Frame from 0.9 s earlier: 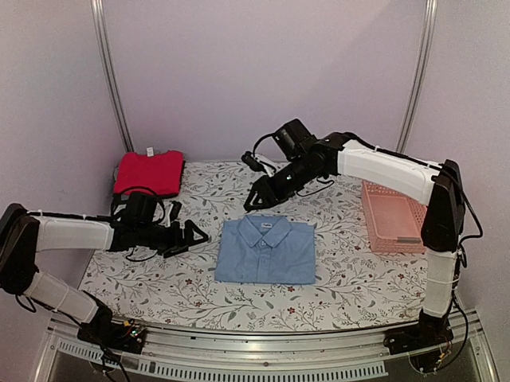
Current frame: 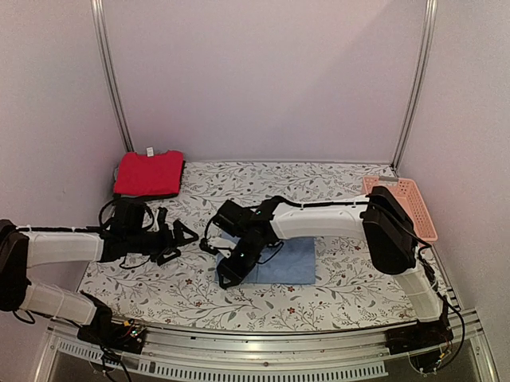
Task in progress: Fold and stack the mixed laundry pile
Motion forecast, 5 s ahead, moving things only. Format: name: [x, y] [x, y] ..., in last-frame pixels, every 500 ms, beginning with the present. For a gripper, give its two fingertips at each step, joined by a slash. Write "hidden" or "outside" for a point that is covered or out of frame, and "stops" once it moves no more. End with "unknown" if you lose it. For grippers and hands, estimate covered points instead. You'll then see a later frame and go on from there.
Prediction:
folded blue collared shirt: [266, 251] [266, 251] [266, 251] [266, 251] [266, 251] [266, 251] [266, 251] [265, 250] [264, 251] [261, 253] [256, 225]
robot's left gripper: [181, 253]/[198, 237] [181, 253]/[198, 238] [180, 262]/[197, 245] [186, 262]/[201, 243] [184, 263]/[200, 245] [187, 262]/[201, 243] [177, 261]/[190, 240] [176, 264]/[188, 242] [199, 258]/[208, 236] [229, 258]/[234, 245] [232, 229]/[232, 228]
robot's right gripper: [223, 286]/[231, 278] [216, 284]/[222, 276] [224, 278]/[224, 278] [211, 252]/[216, 245] [218, 281]/[221, 277] [222, 275]/[222, 275] [211, 273]/[216, 263] [216, 279]/[216, 279] [211, 262]/[211, 262] [210, 263]/[210, 263] [223, 258]/[237, 239]

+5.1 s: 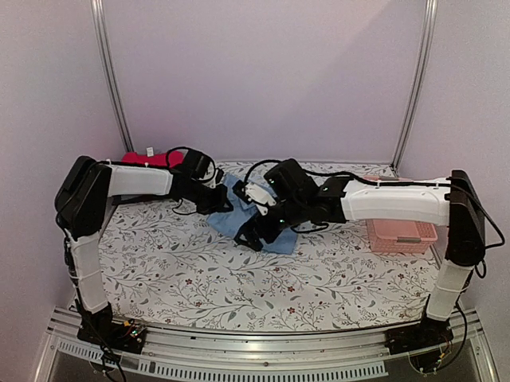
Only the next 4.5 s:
folded blue collared shirt: [254, 215] [215, 180] [187, 163] [165, 146] [160, 145] [153, 161] [147, 164] stops
robot's left gripper: [230, 209]/[230, 209] [192, 172]/[193, 172] [171, 153]/[171, 153] [156, 134]/[156, 134] [148, 133]/[148, 133] [129, 156]/[130, 156] [112, 162]/[129, 163] [96, 131]/[121, 127] [128, 122]/[152, 116] [157, 205]/[181, 200]
robot's right gripper: [236, 241]/[256, 220] [272, 221]/[295, 209] [269, 225]/[291, 213] [263, 222]/[285, 211] [263, 221]/[284, 211] [262, 222]/[283, 212] [263, 221]/[285, 211] [278, 199]/[302, 191] [323, 164]/[349, 163] [329, 222]/[352, 225]

